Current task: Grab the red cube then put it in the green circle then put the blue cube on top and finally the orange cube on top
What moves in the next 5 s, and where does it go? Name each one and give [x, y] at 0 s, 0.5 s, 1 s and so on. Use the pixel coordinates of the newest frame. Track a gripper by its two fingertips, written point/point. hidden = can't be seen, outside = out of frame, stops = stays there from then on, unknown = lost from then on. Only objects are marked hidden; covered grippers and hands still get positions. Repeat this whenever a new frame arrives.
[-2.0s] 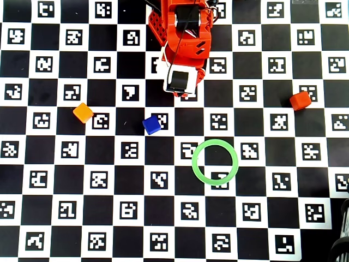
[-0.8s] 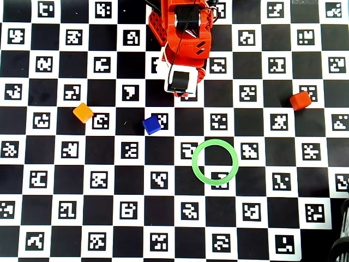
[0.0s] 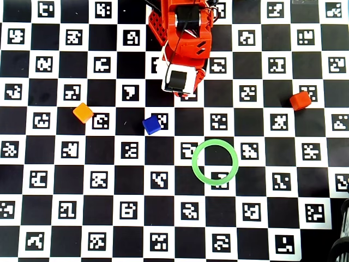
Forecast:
red robot gripper: [178, 96]/[182, 97] [194, 90]/[198, 92] [233, 90]/[235, 94] [288, 100]/[290, 113] [302, 92]/[305, 125] [305, 85]/[309, 117] [303, 90]/[307, 123] [304, 92]/[309, 128] [305, 94]/[310, 131] [303, 94]/[309, 130] [300, 97]/[308, 133]

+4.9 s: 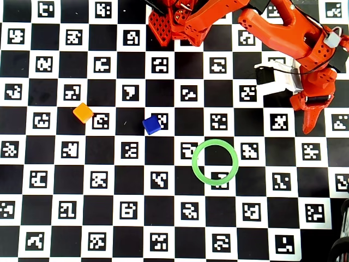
red cube: [300, 101] [300, 101] [300, 101] [300, 101] [299, 101] [294, 108] hidden hidden hidden hidden hidden
red robot gripper: [300, 97]/[306, 133] [300, 96]/[318, 132] [300, 96]/[318, 129] [298, 96]/[313, 125] [296, 96]/[305, 115] [291, 102]/[298, 120] [254, 126]/[257, 143] [220, 150]/[221, 167] [225, 154]/[226, 171] [221, 156]/[222, 173] [218, 156]/[219, 174]

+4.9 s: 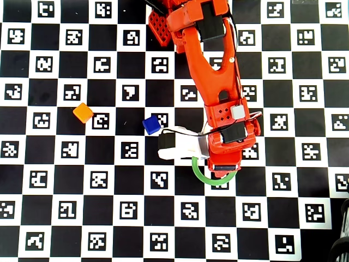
red robot gripper: [219, 157]/[220, 174] [217, 156]/[217, 174] [215, 155]/[215, 175] [217, 154]/[215, 177] [204, 144]/[203, 167] [165, 121]/[164, 142] [156, 117]/[156, 143] [153, 118]/[156, 150] [151, 119]/[157, 154] [151, 118]/[157, 147] [151, 118]/[157, 139]

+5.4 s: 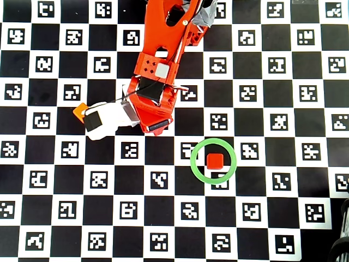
red robot gripper: [151, 117]/[158, 134] [183, 130]/[187, 147] [201, 141]/[204, 157] [219, 152]/[221, 168] [220, 155]/[222, 173] [219, 156]/[220, 174] [206, 149]/[207, 173] [186, 138]/[185, 171] [133, 118]/[129, 153] [96, 106]/[89, 139] [89, 104]/[80, 138]

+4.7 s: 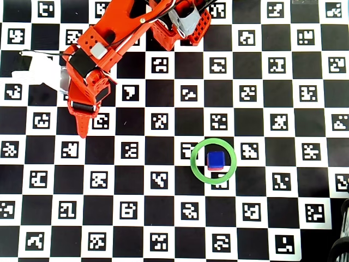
orange cube: hidden hidden hidden hidden hidden [83, 113] [84, 115] [81, 126] hidden hidden hidden
red robot gripper: [91, 104]/[83, 138] [88, 104]/[78, 138] [87, 105]/[74, 139] [88, 106]/[69, 138] [89, 106]/[65, 135] [89, 106]/[64, 131] [89, 109]/[75, 124] [100, 123]/[89, 139] [173, 140]/[169, 157] [218, 152]/[219, 169] [220, 155]/[221, 172]

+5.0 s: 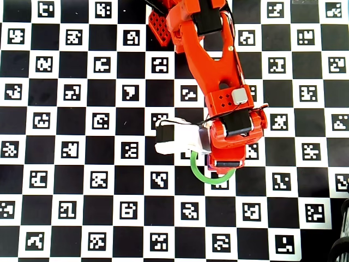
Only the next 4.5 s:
red robot gripper: [220, 155]/[221, 172] [220, 156]/[221, 173] [217, 155]/[217, 174] [220, 147]/[221, 179] [203, 137]/[206, 159] [178, 125]/[184, 127] [173, 109]/[179, 112] [177, 96]/[181, 97] [177, 93]/[182, 94] [177, 93]/[182, 94]

